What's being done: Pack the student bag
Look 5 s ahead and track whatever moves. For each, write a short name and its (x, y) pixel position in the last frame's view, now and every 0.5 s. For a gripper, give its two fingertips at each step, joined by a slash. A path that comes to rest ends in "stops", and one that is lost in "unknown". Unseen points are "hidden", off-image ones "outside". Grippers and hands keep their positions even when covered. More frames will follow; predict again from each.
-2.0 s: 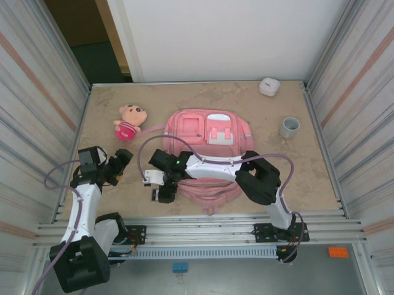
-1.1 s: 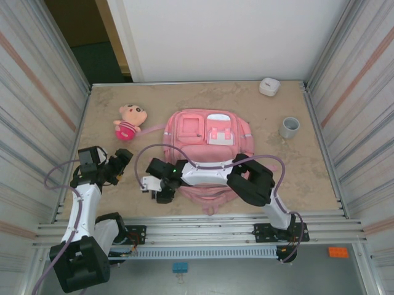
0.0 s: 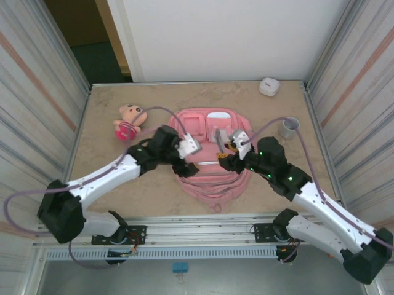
small black and white card box: (220, 141) (219, 140) (219, 139) (219, 138) (230, 131) (246, 126) (249, 139) (219, 167) (207, 157) (211, 151) (212, 152)
robot's left gripper: (190, 149)/(199, 167) (203, 157)/(207, 176) (178, 142)/(192, 159) (160, 145)/(177, 158) (169, 149)/(183, 164) (195, 154)/(202, 176) (196, 146)/(202, 157) (198, 141)/(199, 142) (202, 142)/(202, 143) (201, 141)/(202, 142) (202, 144)/(204, 146)
robot's right gripper: (217, 153)/(225, 144) (234, 157)/(247, 149) (220, 131)/(236, 131) (214, 136)/(228, 136) (220, 133)/(231, 133) (243, 141)/(255, 142) (242, 148)/(253, 147) (220, 176)/(227, 166) (211, 166)/(217, 155) (216, 160)/(227, 145) (220, 156)/(234, 143)

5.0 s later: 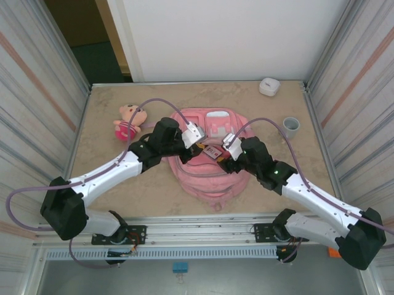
robot's left gripper: (202, 144)/(204, 147) (181, 136)/(188, 153) (179, 151)/(181, 167) (182, 160)/(182, 160) (179, 153)/(181, 166) (178, 153)/(179, 169) (177, 151)/(179, 169) (181, 155)/(182, 171) (187, 166)/(187, 167) (188, 172)/(188, 173) (186, 172)/(186, 172)
robot's right gripper: (220, 156)/(233, 143) (222, 151)/(223, 150) (222, 155)/(222, 153) (221, 156)/(223, 153) (210, 169)/(215, 156) (206, 172)/(210, 158) (205, 178)/(207, 166) (210, 160)/(210, 159) (212, 161)/(213, 160) (211, 164)/(218, 154) (218, 172)/(226, 176)

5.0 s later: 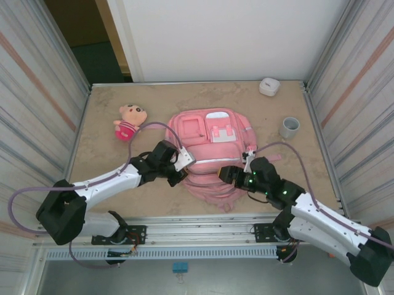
robot's left gripper: (186, 172)/(186, 172) (186, 172)/(186, 172) (189, 176)/(189, 176) (197, 184)/(200, 190) (197, 168)/(199, 189) (205, 162)/(204, 170) (204, 167)/(204, 167) (205, 167)/(205, 167) (199, 164)/(199, 164) (212, 160)/(212, 175) (216, 167)/(216, 167)
robot's right gripper: (218, 171)/(227, 175) (207, 171)/(212, 178) (206, 167)/(206, 167) (208, 168)/(208, 168) (224, 163)/(224, 164) (223, 164)/(223, 164) (220, 172)/(227, 168) (213, 178)/(220, 174) (226, 170)/(226, 170) stops

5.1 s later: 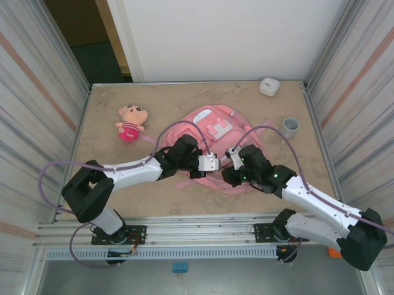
pink backpack: (213, 149) (213, 150) (211, 154) (209, 155) (209, 155) (207, 156) (206, 156) stops
robot's left gripper: (216, 166)/(216, 167) (211, 163)/(211, 163) (200, 156)/(201, 170) (211, 167)/(212, 177) (209, 171)/(209, 171) (192, 165)/(193, 167) (205, 162)/(205, 177) (210, 166)/(210, 167) (193, 163)/(194, 174) (216, 168)/(216, 172) (212, 168)/(212, 168)
robot's right gripper: (223, 172)/(226, 170) (230, 166)/(231, 165) (223, 175)/(224, 174) (216, 179)/(217, 178) (229, 171)/(230, 170) (226, 169)/(226, 169) (221, 172)/(222, 171) (228, 169)/(229, 169) (229, 170)/(230, 170) (228, 173)/(229, 173) (233, 164)/(234, 164)

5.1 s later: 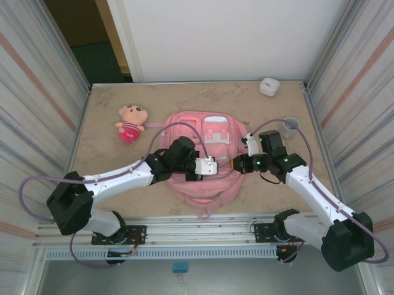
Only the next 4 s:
robot's left gripper: (211, 167)/(211, 167) (201, 157)/(204, 174) (173, 125)/(190, 138) (183, 160)/(200, 168) (139, 120)/(164, 125) (113, 148)/(136, 149) (115, 135)/(136, 134) stops
robot's right gripper: (233, 162)/(233, 162) (238, 152)/(249, 151) (237, 134)/(247, 133) (221, 169)/(229, 170) (255, 125)/(278, 125) (264, 154)/(285, 155) (263, 134)/(283, 135) stops

